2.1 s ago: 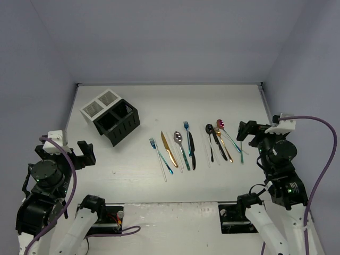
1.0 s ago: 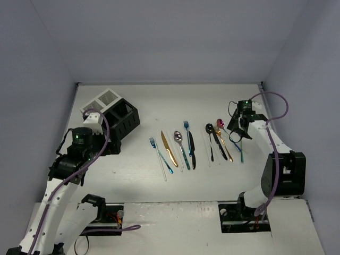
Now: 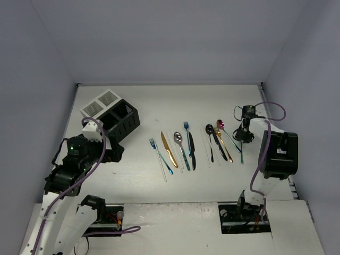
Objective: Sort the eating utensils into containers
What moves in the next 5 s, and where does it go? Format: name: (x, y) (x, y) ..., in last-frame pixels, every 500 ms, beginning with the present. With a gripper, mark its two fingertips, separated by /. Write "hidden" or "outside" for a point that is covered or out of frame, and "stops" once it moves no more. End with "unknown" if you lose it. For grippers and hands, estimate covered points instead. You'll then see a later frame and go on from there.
iridescent fork: (241, 143) (240, 141) (190, 124) (173, 128) (168, 130) (167, 130) (127, 105) (103, 85) hidden hidden hidden
robot's left gripper: (103, 146)/(124, 147) (105, 146)/(125, 147) (113, 122)/(132, 124) (142, 116)/(159, 119) (151, 112)/(160, 113) (158, 110)/(160, 111) (128, 99)/(130, 99) (92, 64)/(94, 64) (103, 65)/(105, 65) (103, 75)/(112, 77) (120, 93)/(132, 94)
robot's right gripper: (240, 140)/(244, 142) (241, 139)/(242, 140) (193, 114)/(194, 113) (166, 126)/(168, 125) (163, 128)/(164, 127) (161, 129)/(165, 126) (161, 133)/(180, 120) (178, 138)/(197, 127) (184, 144)/(204, 133) (182, 145)/(202, 135) (185, 147)/(205, 139)

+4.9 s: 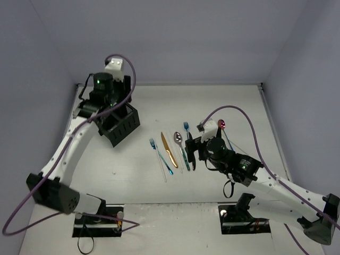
blue fork: (161, 155) (161, 155) (161, 155) (161, 155) (161, 155) (161, 150) (154, 134) (131, 94) (115, 80) hidden hidden
white chopstick: (160, 160) (160, 160) (160, 160) (160, 160) (159, 161) (163, 164) (169, 168) stops
robot's left gripper: (117, 89)/(130, 90) (137, 138)/(146, 140) (143, 144)/(152, 145) (147, 140)/(154, 141) (151, 140)/(154, 140) (154, 139)/(156, 139) (148, 115)/(150, 116) (133, 78)/(135, 79) (90, 51)/(92, 52) (100, 67)/(102, 67) (98, 80)/(108, 83)
robot's right gripper: (185, 147)/(205, 139) (187, 149)/(206, 140) (185, 151)/(205, 142) (185, 151)/(204, 142) (185, 152)/(204, 142) (185, 153)/(204, 143) (185, 154)/(204, 144) (186, 153)/(205, 143) (185, 154)/(204, 145) (186, 156)/(204, 146) (188, 153)/(208, 146)

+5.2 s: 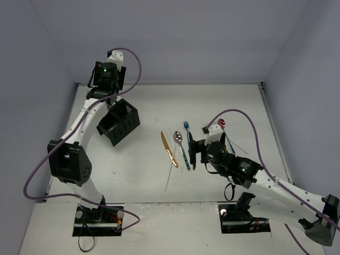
blue fork: (188, 138) (188, 138) (188, 138) (188, 138) (187, 138) (185, 127) (156, 104) (113, 87) (106, 88) (108, 92) (108, 93)
robot's left gripper: (102, 78)/(117, 80) (160, 104)/(177, 106) (177, 128)/(190, 129) (183, 133)/(189, 133) (185, 132)/(188, 132) (186, 127)/(188, 127) (160, 80)/(162, 80) (103, 64)/(105, 64) (99, 72)/(101, 72) (98, 87)/(107, 85) (97, 77)/(114, 74)
robot's right gripper: (189, 150)/(209, 145) (198, 145)/(218, 144) (202, 149)/(222, 148) (203, 150)/(222, 150) (203, 150)/(223, 149) (203, 150)/(223, 149) (203, 150)/(223, 149) (203, 151)/(223, 149) (200, 149)/(220, 147) (198, 148)/(219, 147) (216, 135)/(233, 139)

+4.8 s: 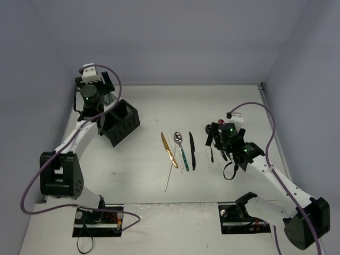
gold fork: (223, 143) (223, 143) (223, 143) (223, 143) (220, 144) (194, 140) (166, 135) (163, 136) (138, 115) (99, 81) hidden
robot's left gripper: (92, 79)/(109, 76) (109, 102)/(125, 101) (111, 130)/(127, 131) (111, 134)/(127, 135) (113, 134)/(128, 136) (128, 125)/(141, 128) (152, 115)/(166, 121) (154, 118)/(156, 119) (142, 109)/(144, 110) (96, 65)/(98, 66) (97, 71)/(99, 71)
robot's right gripper: (209, 138)/(228, 142) (220, 138)/(229, 140) (222, 140)/(226, 140) (220, 140)/(224, 139) (218, 139)/(219, 138) (194, 121)/(196, 120) (161, 131)/(162, 130) (157, 130)/(158, 129) (154, 134)/(166, 124) (171, 138)/(184, 129) (174, 147)/(186, 138)

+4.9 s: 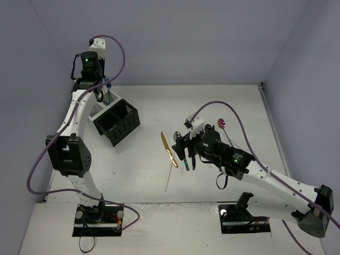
silver spoon with green handle: (182, 150) (182, 150) (182, 150) (182, 150) (182, 150) (183, 149) (174, 140) (169, 138) (165, 136) (138, 113) (133, 109)
robot's left gripper: (94, 67)/(96, 67) (94, 78)/(104, 78) (113, 90)/(130, 90) (125, 136)/(141, 136) (116, 142)/(135, 142) (116, 141)/(135, 142) (132, 135)/(148, 136) (148, 120)/(162, 123) (157, 122)/(159, 123) (125, 97)/(127, 97) (106, 81)/(108, 81)
robot's right gripper: (173, 146)/(186, 137) (177, 146)/(191, 138) (189, 141)/(204, 138) (187, 151)/(197, 148) (181, 154)/(189, 152) (183, 153)/(186, 152) (177, 144)/(180, 142) (168, 143)/(170, 141) (166, 143)/(169, 141) (170, 142)/(184, 135) (187, 139)/(202, 135)

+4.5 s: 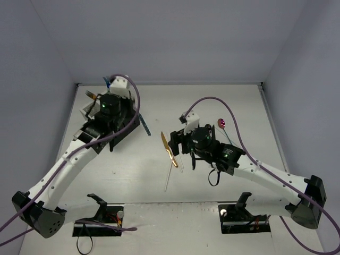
silver spoon with green handle: (138, 113) (133, 110) (128, 106) (123, 103) stops
black spoon: (210, 141) (210, 141) (210, 141) (210, 141) (209, 140) (205, 134) (189, 126) (179, 131) (177, 130) (159, 118) (128, 94)
robot's left gripper: (129, 101)/(132, 101) (105, 80)/(107, 80) (111, 92)/(116, 92) (103, 89)/(120, 89) (107, 127)/(123, 127) (116, 131)/(130, 131) (142, 122)/(155, 125) (161, 113)/(175, 116) (169, 116)/(174, 117) (165, 113)/(167, 113) (117, 75)/(119, 75)
robot's right gripper: (169, 142)/(183, 135) (186, 139)/(201, 135) (200, 136)/(215, 136) (211, 137)/(216, 137) (208, 142)/(212, 143) (208, 141)/(210, 141) (188, 123)/(189, 123) (177, 132)/(179, 131) (177, 132)/(179, 131) (175, 133)/(186, 127) (193, 129)/(206, 125)

